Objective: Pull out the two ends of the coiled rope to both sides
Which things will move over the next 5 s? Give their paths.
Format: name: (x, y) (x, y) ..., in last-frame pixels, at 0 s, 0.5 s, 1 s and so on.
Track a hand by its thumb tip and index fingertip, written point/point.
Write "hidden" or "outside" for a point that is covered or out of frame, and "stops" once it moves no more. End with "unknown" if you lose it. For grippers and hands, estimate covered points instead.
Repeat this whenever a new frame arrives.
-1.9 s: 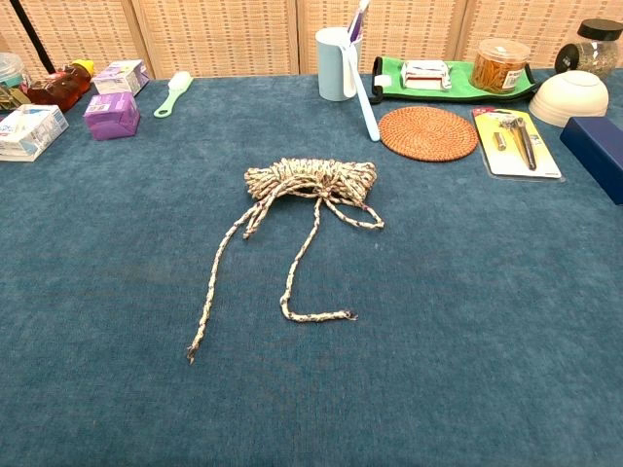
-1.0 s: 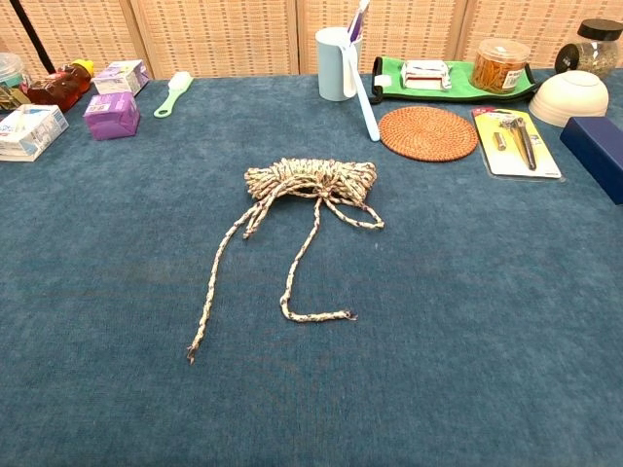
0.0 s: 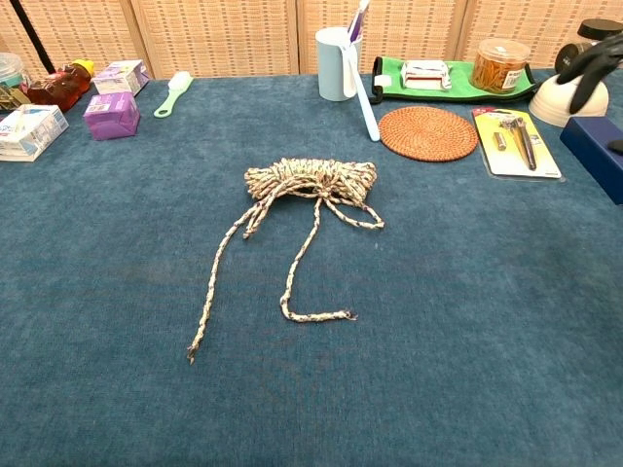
right robot hand: (610, 146)/(573, 110) (497, 185)/(465, 160) (429, 217)/(394, 189) (380, 259)/(347, 237) (347, 283)/(317, 266) (328, 284)/(298, 269) (312, 296)/(282, 282) (300, 300)/(271, 285) (302, 305)/(278, 292) (296, 306)/(287, 299) (300, 308)/(292, 301)

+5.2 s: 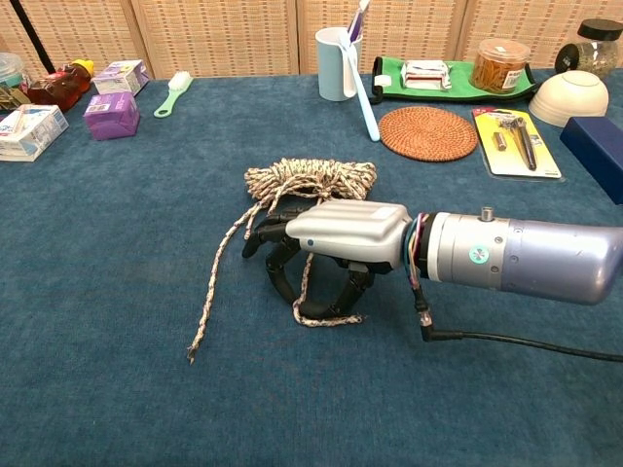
left robot hand: outside outside outside (0, 165)/(11, 122) (96, 221)/(116, 181) (153, 254)/(161, 243) (187, 276)/(210, 264) (202, 285)/(222, 274) (206, 290)/(220, 280) (207, 290)/(218, 281) (207, 287)/(212, 280)
right robot hand: (302, 308)/(294, 302) (301, 310)/(294, 304) (304, 292)/(297, 285) (352, 246)/(346, 238) (394, 233)/(388, 223) (404, 237)/(399, 228) (418, 238)/(413, 229) (425, 240)/(420, 230) (428, 241)/(423, 231) (431, 241)/(426, 231) (435, 241)/(429, 232)

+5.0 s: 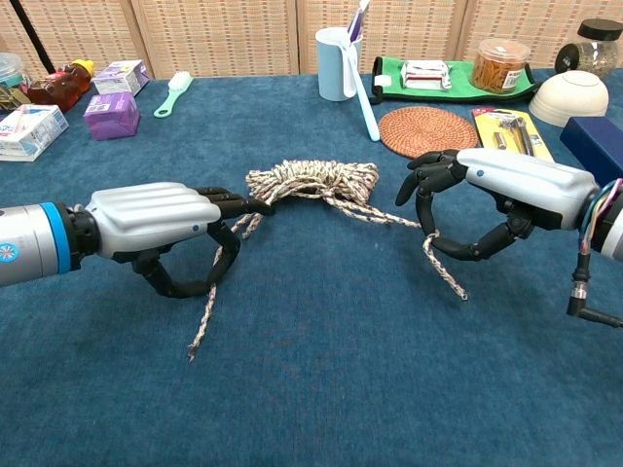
coiled speckled rope: (313, 193) (314, 194) (314, 194) (314, 194) (315, 193) (320, 191) (306, 196) (278, 182) (275, 182) (282, 179) (280, 183)
left robot hand: (207, 287)/(212, 280) (209, 287)/(233, 275) (210, 289)/(218, 283) (206, 284)/(213, 277) (201, 264)/(207, 256) (160, 220)/(166, 210) (83, 154)/(89, 143) (0, 105)/(4, 94) outside outside outside
right robot hand: (435, 241)/(429, 232) (436, 241)/(431, 232) (438, 240)/(433, 231) (437, 239)/(432, 231) (439, 234)/(434, 226) (459, 198)/(456, 188) (511, 148)/(508, 138) (579, 116)/(576, 105) outside outside outside

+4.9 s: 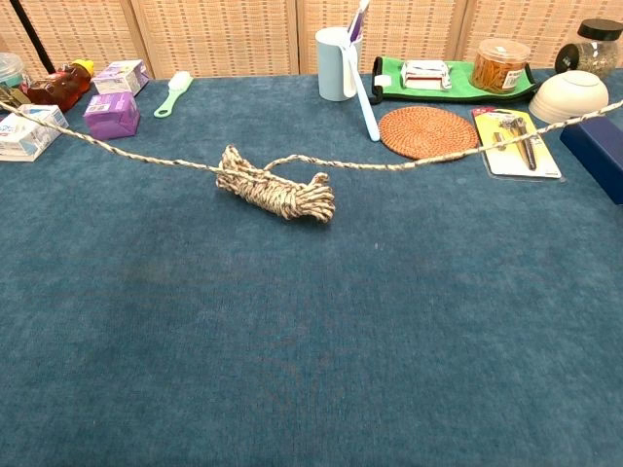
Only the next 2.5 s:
coiled speckled rope: (278, 184) (288, 180) (289, 181) (291, 188) stops
left robot hand: outside outside (61, 96)/(66, 86) (111, 156)/(161, 56) outside outside
right robot hand: outside (621, 84)/(620, 73) (557, 120)/(554, 109) (553, 171)/(510, 71) outside outside

